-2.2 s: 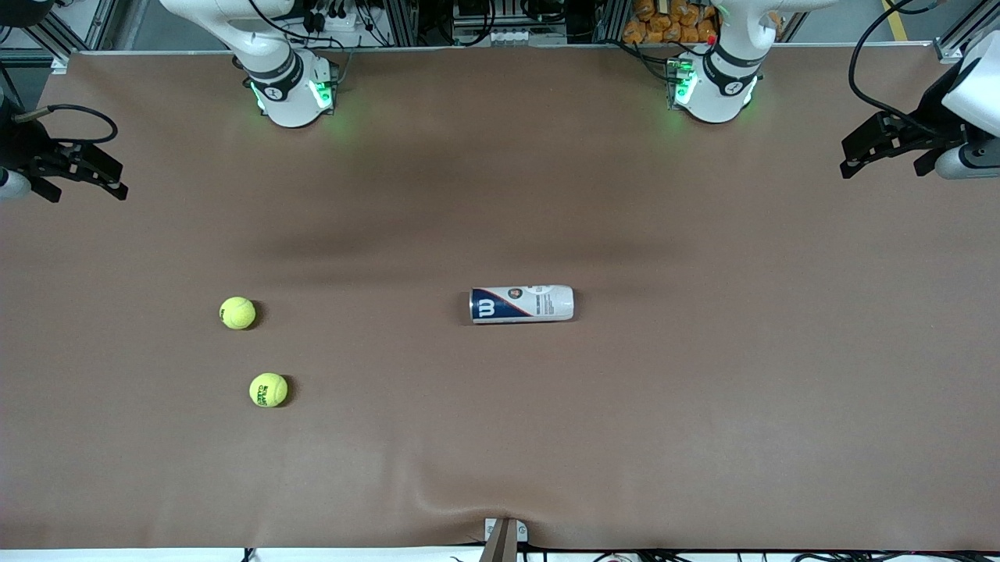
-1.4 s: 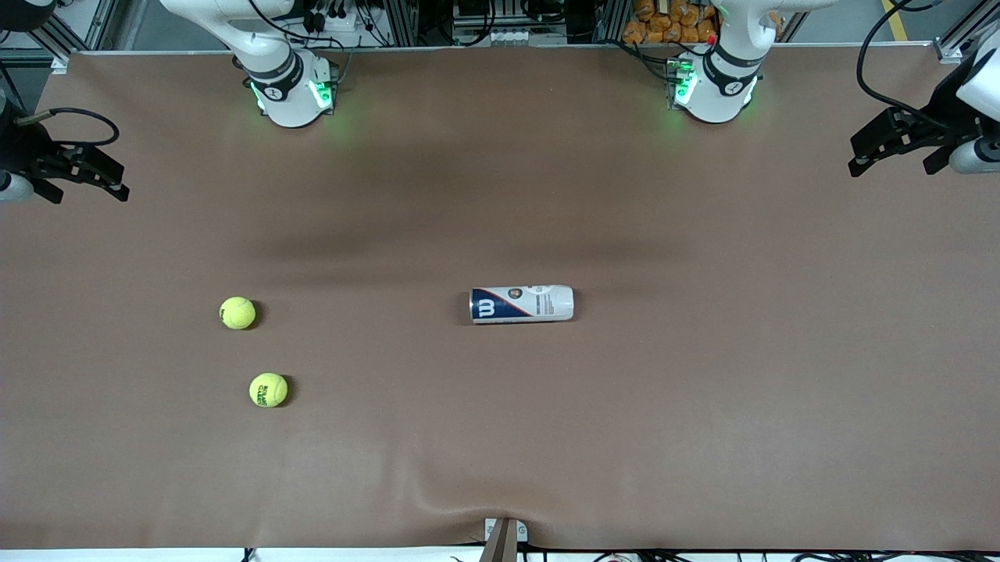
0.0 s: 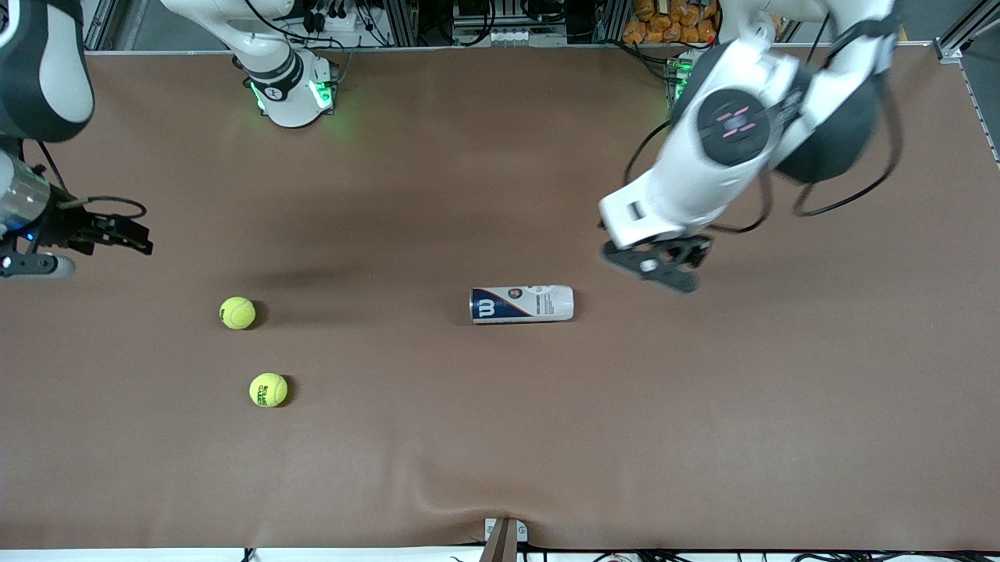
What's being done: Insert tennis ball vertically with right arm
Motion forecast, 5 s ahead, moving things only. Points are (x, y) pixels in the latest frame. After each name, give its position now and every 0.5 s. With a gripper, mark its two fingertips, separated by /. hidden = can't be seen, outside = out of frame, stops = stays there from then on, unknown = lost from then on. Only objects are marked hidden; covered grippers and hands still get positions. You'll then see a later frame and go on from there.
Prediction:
robot's left gripper: (616, 239)/(669, 260) (562, 253)/(603, 283) (534, 258)/(563, 295) (515, 276)/(536, 315) (505, 287)/(518, 326) (496, 286)/(507, 325) (496, 285)/(505, 324) (494, 281)/(502, 319) (496, 282)/(502, 320) stops
robot's right gripper: (94, 249)/(148, 248) (122, 277)/(171, 277) (163, 296)/(206, 297) (188, 307)/(228, 309) (211, 308)/(248, 312) (217, 309)/(253, 312) (221, 309)/(255, 312) (226, 311)/(252, 313) (226, 313)/(252, 315) (220, 317)/(246, 319) (220, 318)/(248, 318)

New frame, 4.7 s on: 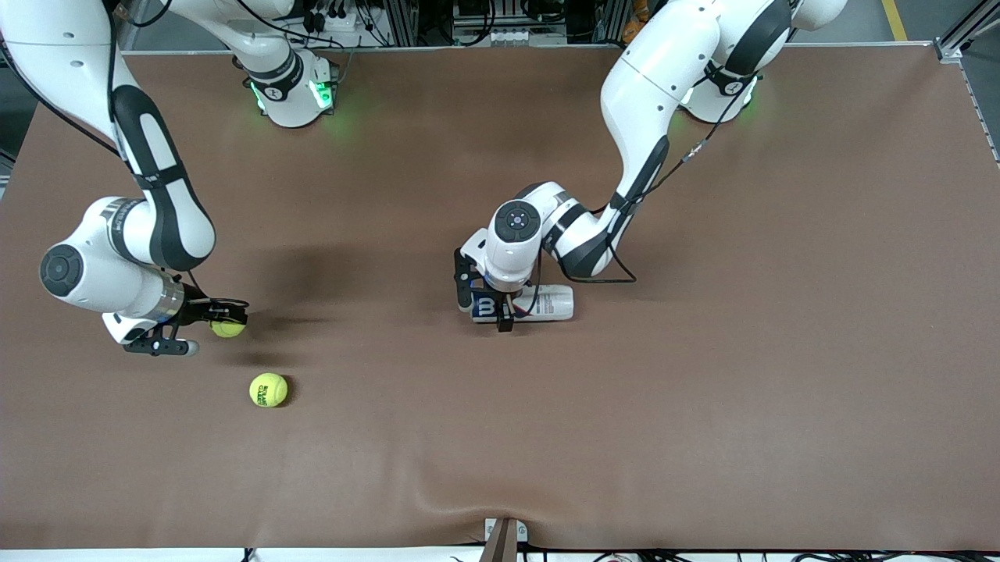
yellow tennis ball: (228, 320) (237, 320) (245, 320) (250, 318) stops
white and blue tennis ball can: (522, 304) (520, 304) (519, 303) (503, 296) (484, 288) (465, 280) (446, 270) (432, 265) (422, 266) stops
robot's left gripper: (495, 287)/(500, 323) (495, 290)/(500, 322) (491, 293)/(495, 320) (470, 291)/(480, 319) (449, 286)/(471, 314) (432, 292)/(461, 317) (411, 278)/(445, 296) (401, 279)/(436, 292) (388, 271)/(424, 283) (400, 288)/(436, 299) (395, 283)/(432, 293)
robot's right gripper: (215, 318)/(242, 319) (225, 318)/(253, 318) (233, 318)/(262, 318) (237, 314)/(267, 313) stops

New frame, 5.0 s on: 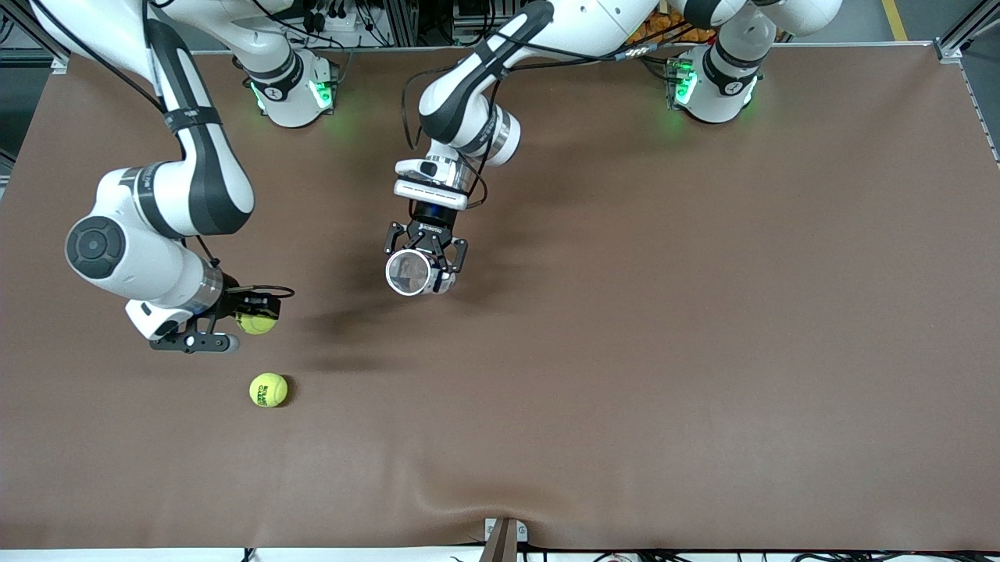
yellow tennis ball: (258, 317) (282, 312) (328, 299) (382, 283) (403, 278) (416, 276) (425, 281) (432, 289) (439, 297) stops
white and blue tennis ball can: (420, 273) (430, 284) (435, 288) stops
robot's left gripper: (396, 284)/(433, 294) (408, 295)/(443, 305) (409, 296)/(445, 306) (407, 290)/(444, 300) (414, 294)/(449, 303) stops
robot's right gripper: (243, 313)/(275, 314) (258, 309)/(290, 311) (310, 296)/(343, 302) (371, 276)/(404, 282) (390, 269)/(423, 275) (403, 267)/(436, 272) (409, 271)/(442, 277) (406, 271)/(444, 278) (402, 273)/(442, 281) (324, 305)/(366, 311) (225, 344)/(271, 344)

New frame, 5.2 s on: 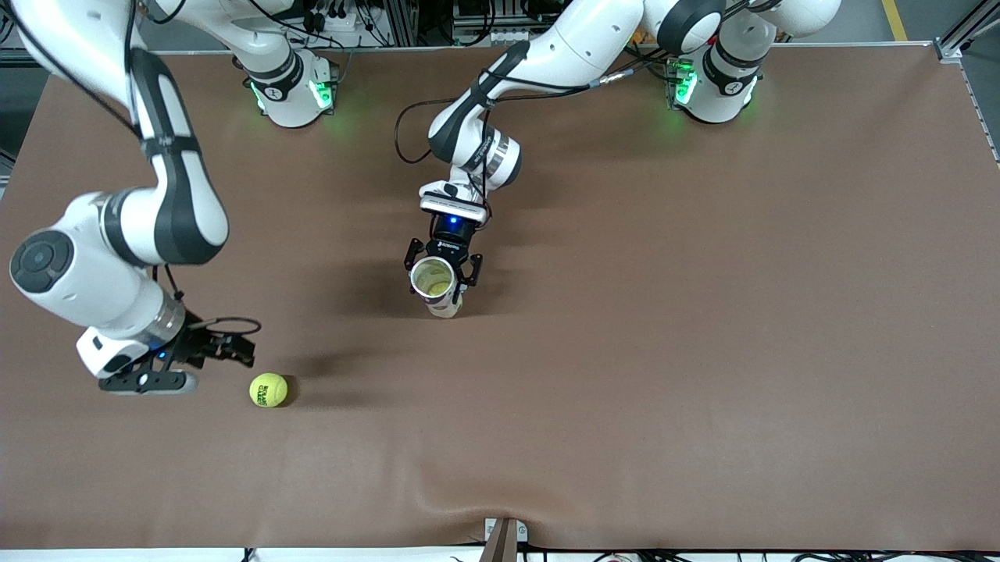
yellow tennis ball: (269, 390) (269, 390) (268, 390) (267, 390) (283, 383) (313, 371) (343, 356) (376, 325) (406, 296) (415, 284) (426, 278)
robot's right gripper: (202, 365)/(248, 364) (212, 402)/(256, 401) (239, 399)/(278, 401) (249, 392)/(287, 394) (256, 394)/(284, 396) (274, 394)/(303, 396) (335, 351)/(364, 358) (375, 310)/(406, 319) (392, 291)/(424, 299) (399, 278)/(432, 288) (414, 267)/(446, 277)

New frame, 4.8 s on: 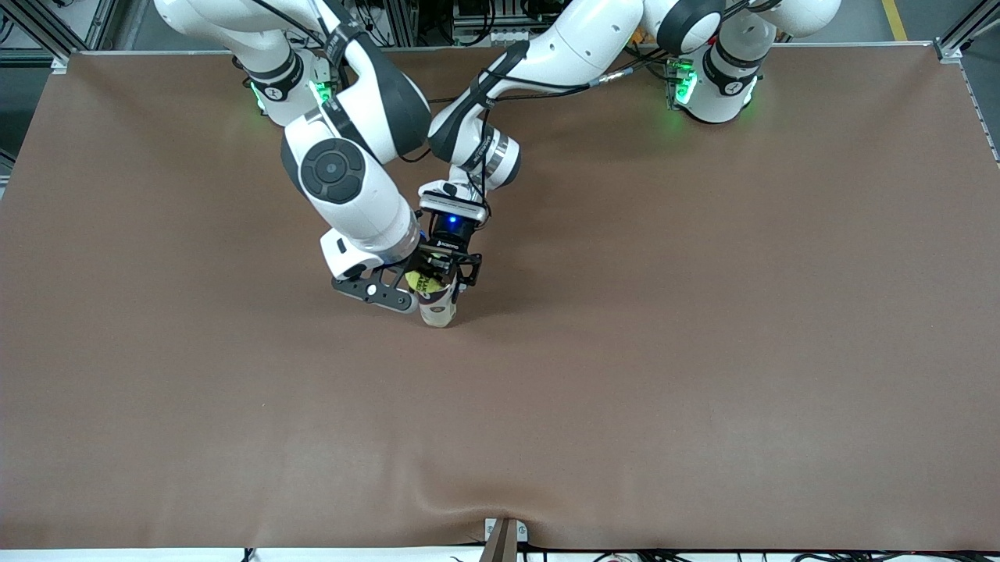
robot's right gripper: (410, 271)/(443, 280) (413, 267)/(445, 277) (404, 267)/(446, 279) (399, 270)/(442, 283) (375, 286)/(420, 297) (359, 293)/(406, 298) (358, 292)/(406, 297) (375, 280)/(423, 283) (380, 277)/(427, 279) (374, 284)/(421, 285) (337, 293)/(385, 298)

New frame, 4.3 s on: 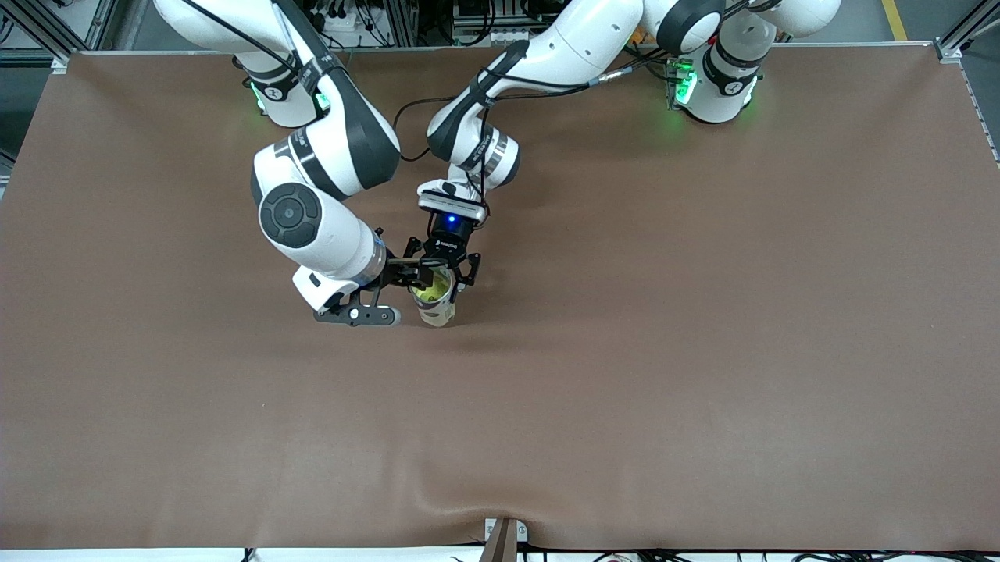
robot's left gripper: (411, 292)/(449, 302) (412, 293)/(448, 302) (412, 293)/(448, 302) (412, 293)/(448, 302) (412, 293)/(448, 302) (411, 293)/(449, 302) (411, 292)/(449, 302) (409, 291)/(451, 302) (407, 288)/(452, 300) (399, 274)/(443, 286) (403, 263)/(446, 274)
robot's right gripper: (375, 283)/(422, 284) (363, 289)/(411, 291) (257, 293)/(306, 303) (172, 271)/(226, 279) (103, 237)/(160, 243) (80, 217)/(141, 221) (79, 195)/(140, 198) stops

